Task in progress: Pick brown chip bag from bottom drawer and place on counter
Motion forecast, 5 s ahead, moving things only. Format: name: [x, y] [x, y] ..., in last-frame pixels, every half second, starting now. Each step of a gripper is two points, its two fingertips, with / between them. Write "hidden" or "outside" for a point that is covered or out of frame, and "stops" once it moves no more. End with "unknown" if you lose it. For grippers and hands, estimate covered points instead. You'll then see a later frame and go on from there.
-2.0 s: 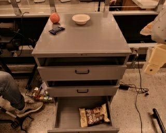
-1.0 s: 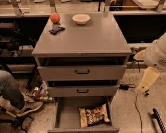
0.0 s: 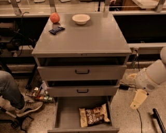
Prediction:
robot gripper: [132, 108]/[127, 78] [128, 110]/[123, 82] [124, 112]/[120, 86] [120, 114]/[116, 90] [113, 117]/[110, 94] [112, 119]/[110, 95] [109, 120]/[110, 97] [107, 122]/[107, 99] [103, 123]/[103, 102] [100, 123]/[99, 102] [98, 122]/[98, 102]

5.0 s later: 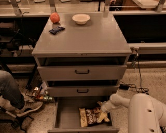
brown chip bag: [94, 116] [94, 116] [94, 116] [94, 116] [97, 114] [103, 112] [113, 111] [115, 108] [120, 101] [128, 90] [131, 87]
robot gripper: [98, 122]/[98, 102] [97, 122]/[97, 104] [95, 122]/[96, 105] [94, 119]/[95, 110] [97, 115]/[98, 110] [103, 112]/[104, 109] [113, 110]/[113, 108] [115, 107]/[115, 104] [120, 100]/[121, 98] [130, 91]/[130, 88] [133, 87]/[134, 84]

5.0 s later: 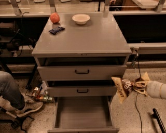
brown chip bag: [131, 87] [139, 77] [148, 67] [154, 61] [155, 57] [154, 46] [153, 34] [146, 27] [138, 23] [128, 21] [119, 21]
robot gripper: [133, 87]/[134, 84] [141, 77]/[141, 74] [150, 69]/[150, 66] [156, 62]/[156, 60] [157, 58]/[158, 59] [158, 45]/[158, 48] [158, 33]/[159, 36] [149, 27]/[150, 30] [137, 25]/[140, 28] [127, 24]/[129, 26] [118, 22]/[121, 24]

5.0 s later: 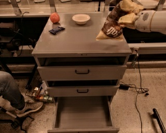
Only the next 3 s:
brown chip bag: [119, 21] [111, 21] [103, 22] [99, 24] [99, 26] [99, 26] [100, 26]
robot gripper: [118, 22]/[121, 24] [110, 22]/[113, 24] [102, 23]/[105, 25] [97, 26]/[100, 26] [93, 26]/[98, 27] [90, 24]/[97, 27] [86, 22]/[96, 26]

